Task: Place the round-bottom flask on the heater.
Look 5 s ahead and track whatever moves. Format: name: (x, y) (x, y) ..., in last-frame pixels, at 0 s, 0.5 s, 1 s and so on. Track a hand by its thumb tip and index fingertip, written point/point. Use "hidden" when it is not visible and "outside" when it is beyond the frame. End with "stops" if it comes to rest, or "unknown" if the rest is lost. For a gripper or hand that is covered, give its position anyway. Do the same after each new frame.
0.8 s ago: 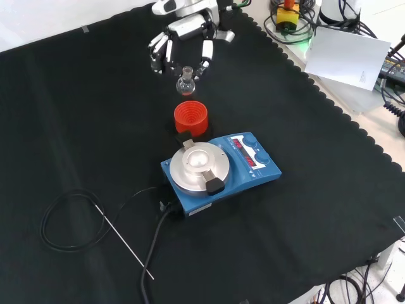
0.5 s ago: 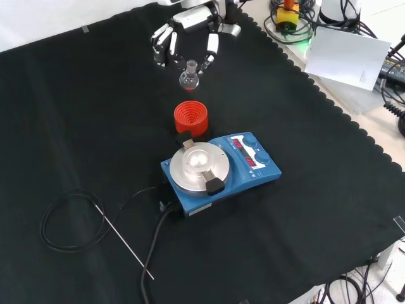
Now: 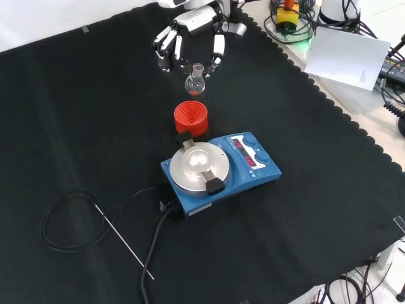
clear round-bottom flask: (196, 81) (206, 92) (213, 122) (200, 134) (198, 140) (196, 145) (196, 147) (197, 148) (197, 151) (199, 155) (198, 156)
robot hand: (206, 76)/(189, 71) (216, 86)/(199, 84) (223, 115)/(205, 113) (210, 127)/(192, 125) (207, 133)/(189, 132) (205, 138)/(187, 139) (206, 139)/(187, 140) (206, 139)/(188, 142) (208, 141)/(188, 145) (210, 143)/(186, 149) (212, 141)/(175, 152)

